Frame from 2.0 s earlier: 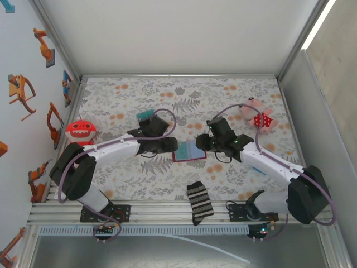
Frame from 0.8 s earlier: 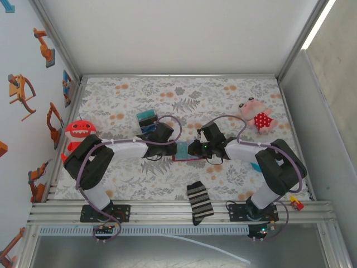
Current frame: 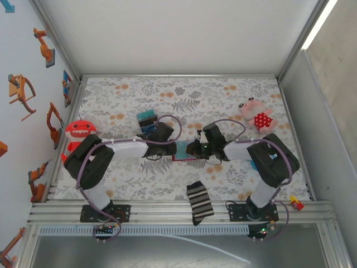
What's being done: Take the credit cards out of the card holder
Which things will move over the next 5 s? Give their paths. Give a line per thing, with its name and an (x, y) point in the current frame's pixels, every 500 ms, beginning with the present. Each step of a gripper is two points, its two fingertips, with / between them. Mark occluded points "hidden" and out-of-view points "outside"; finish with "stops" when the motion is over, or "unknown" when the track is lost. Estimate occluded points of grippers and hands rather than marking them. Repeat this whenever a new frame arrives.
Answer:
teal credit card: (181, 150) (181, 150) (181, 150) (182, 150) (186, 150) (187, 150) (187, 150) (187, 150) (188, 150) (188, 150) (192, 150)
robot's left gripper: (172, 149)/(175, 149) (172, 149)/(175, 149) (172, 148)/(174, 148) (170, 149)/(175, 149) (170, 150)/(175, 150) (172, 143)/(180, 144) (176, 148)/(179, 149) stops
robot's right gripper: (186, 151)/(187, 152) (185, 151)/(186, 152) (185, 151)/(185, 151) (188, 152)/(188, 152) (191, 152)/(191, 152) (192, 152)/(192, 152) (192, 151)/(192, 151) (191, 151)/(193, 152) (189, 150)/(191, 151) (190, 150)/(190, 150) (193, 149)/(193, 149)

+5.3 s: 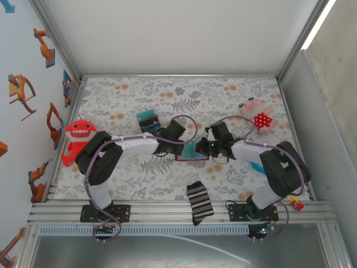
teal credit card: (194, 149) (197, 149) (198, 146) (191, 146) (187, 149) (185, 147) (179, 138) (177, 130) (179, 131) (181, 134) (180, 141)
robot's left gripper: (177, 146)/(179, 147) (174, 143)/(179, 145) (170, 132)/(183, 138) (172, 129)/(184, 140) (180, 141)/(184, 150) (183, 148)/(183, 148) (172, 141)/(172, 141) (172, 132)/(172, 132) (174, 133)/(175, 134) (160, 121)/(171, 137) (170, 127)/(176, 139)
robot's right gripper: (196, 150)/(196, 150) (200, 148)/(200, 148) (201, 147)/(201, 147) (194, 146)/(194, 146) (190, 148)/(190, 148) (191, 148)/(193, 146) (192, 145)/(197, 140) (185, 137)/(187, 133) (185, 134)/(185, 134) (188, 138)/(188, 138) (186, 145)/(186, 145)

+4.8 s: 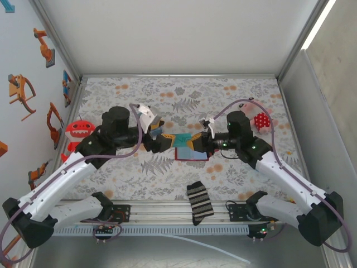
teal credit card: (180, 140) (180, 142) (179, 144) (161, 128) (148, 114) (145, 111) (146, 112) stops
robot's left gripper: (164, 123)/(174, 138) (175, 133)/(179, 144) (179, 141)/(179, 141) (162, 127)/(162, 127) (143, 111)/(143, 111) (145, 108)/(145, 108) (146, 111)/(146, 111) (147, 111)/(147, 111) (148, 113)/(148, 114) (145, 109)/(148, 113) (136, 97)/(142, 106)
robot's right gripper: (187, 143)/(187, 143) (186, 146)/(186, 146) (186, 146)/(186, 146) (186, 146)/(196, 135) (194, 133)/(210, 125) (200, 127)/(219, 121) (203, 124)/(223, 120) (204, 123)/(224, 119) (204, 123)/(224, 119) (202, 126)/(222, 122) (205, 125)/(225, 122)

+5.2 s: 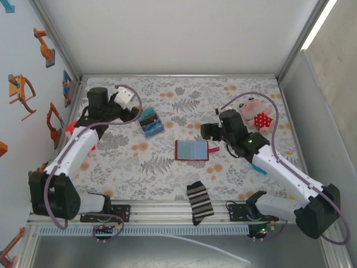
robot's left gripper: (130, 98)/(141, 109) (112, 111)/(132, 116) (102, 126)/(122, 122) (101, 128)/(120, 123) (101, 129)/(120, 124) (104, 126)/(123, 122) (110, 124)/(129, 123) (110, 123)/(129, 121) (112, 124)/(131, 122) (112, 124)/(131, 122) (121, 121)/(140, 122)
robot's right gripper: (205, 127)/(223, 125) (193, 142)/(205, 140) (178, 151)/(187, 148) (178, 155)/(188, 151) (178, 155)/(187, 152) (179, 156)/(185, 153) (183, 157)/(188, 155) (187, 151)/(193, 149) (182, 156)/(190, 153) (183, 158)/(191, 155) (188, 155)/(191, 155)

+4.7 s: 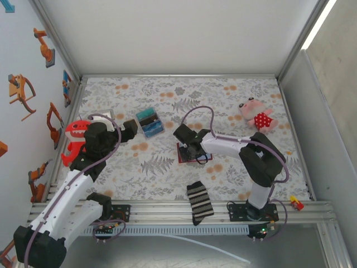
robot's left gripper: (114, 123)/(133, 121) (125, 121)/(144, 122) (130, 119)/(149, 121) (133, 120)/(154, 124) (149, 132)/(168, 139) (156, 140)/(174, 146) (161, 141)/(179, 147) (161, 142)/(178, 149) stops
robot's right gripper: (185, 157)/(191, 155) (187, 154)/(192, 152) (193, 152)/(198, 151) (205, 151)/(211, 151) (206, 146)/(211, 146) (195, 149)/(199, 150) (191, 149)/(194, 150) (190, 151)/(193, 152) stops

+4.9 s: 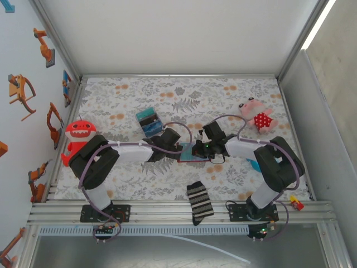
teal credit card: (186, 152) (186, 152) (185, 151) (189, 151) (190, 151) (191, 151) (191, 151) (191, 150) (190, 150) (190, 150) (195, 149)
robot's left gripper: (161, 143)/(178, 150) (160, 143)/(177, 150) (159, 142)/(176, 149) (159, 143)/(176, 149) (159, 142)/(176, 149) (166, 136)/(183, 145) (167, 139)/(182, 148) stops
robot's right gripper: (192, 154)/(192, 154) (190, 153)/(191, 154) (190, 153)/(190, 153) (193, 152)/(193, 152) (196, 153)/(196, 153) (196, 152)/(196, 152) (196, 151)/(196, 151) (194, 150)/(197, 152) (193, 150)/(195, 151) (191, 149)/(192, 150) (198, 148)/(198, 148)

